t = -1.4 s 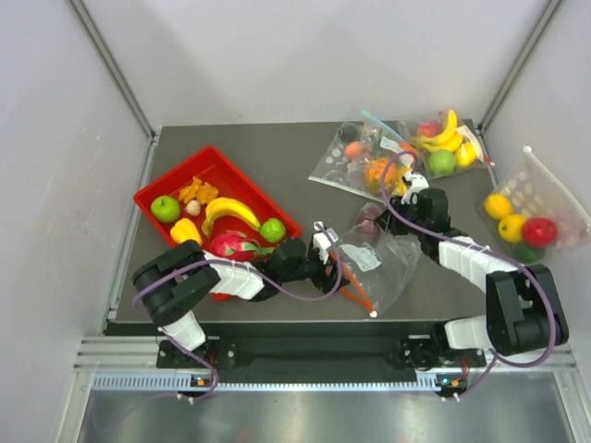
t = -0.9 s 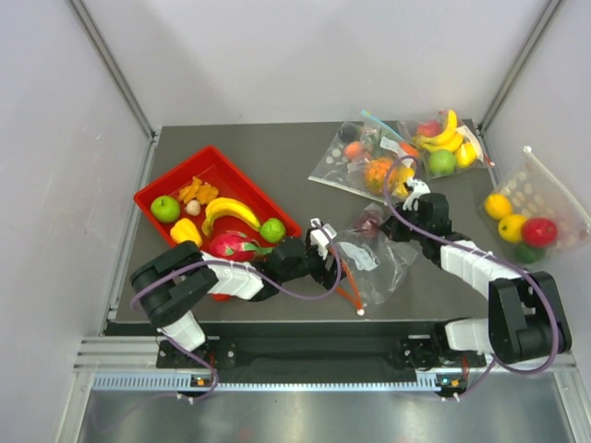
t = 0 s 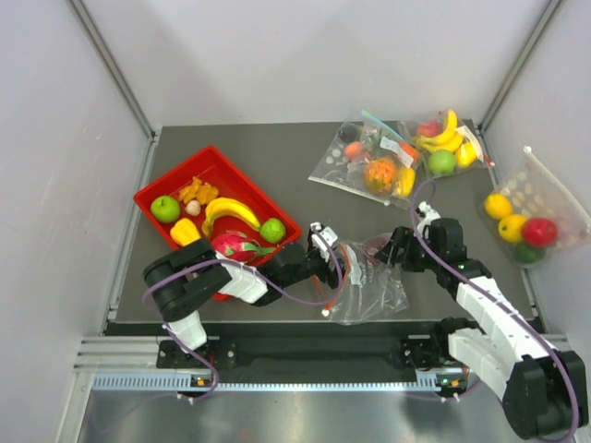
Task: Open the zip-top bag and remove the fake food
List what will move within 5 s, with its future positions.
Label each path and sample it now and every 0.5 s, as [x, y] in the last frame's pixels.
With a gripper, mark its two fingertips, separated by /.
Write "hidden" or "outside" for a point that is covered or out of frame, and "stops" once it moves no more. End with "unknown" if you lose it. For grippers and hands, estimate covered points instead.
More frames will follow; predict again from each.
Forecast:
clear zip-top bag with orange zipper: [364, 281] [366, 280] [368, 278] [370, 281] [374, 283] [376, 285] [380, 288] [379, 290] [373, 290] stops
dark red fake fruit: [377, 250] [375, 253] [372, 257] [372, 265] [373, 268] [372, 270] [371, 271] [366, 271] [332, 271] [287, 249] hidden
robot's left gripper: [337, 248]/[354, 268] [336, 249]/[353, 270] [337, 250]/[354, 271] [345, 251]/[361, 272] [345, 257]/[361, 280] [358, 261]/[373, 285] [367, 263]/[382, 286] [364, 267]/[376, 285] [321, 268]/[337, 285] [257, 241]/[280, 247] [200, 209]/[222, 201]
robot's right gripper: [375, 255]/[394, 258] [380, 241]/[402, 246] [382, 243]/[387, 244] [386, 257]/[386, 257] stops

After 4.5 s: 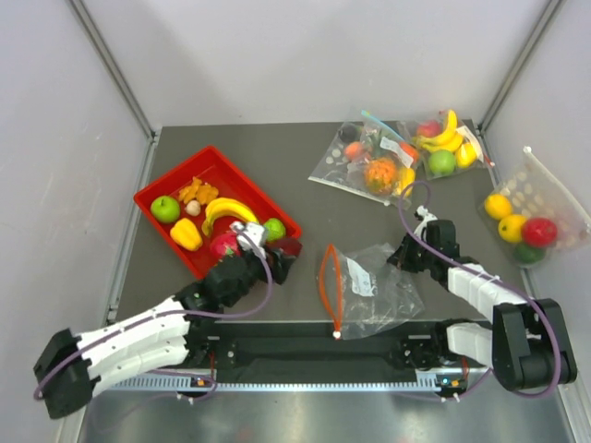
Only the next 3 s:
clear zip-top bag with orange zipper: [369, 291] [370, 291] [370, 292] [371, 287] [374, 270] stops
robot's left gripper: [271, 247]/[293, 256] [205, 213]/[227, 206] [187, 199]/[210, 191] [176, 194]/[205, 183] [177, 190]/[208, 180] [184, 185]/[216, 177] [176, 189]/[210, 182]
robot's right gripper: [388, 260]/[389, 260] [389, 260]/[389, 260] [389, 260]/[389, 260] [389, 260]/[389, 260] [386, 230]/[387, 230] [386, 216]/[414, 218] [421, 196]/[458, 198]

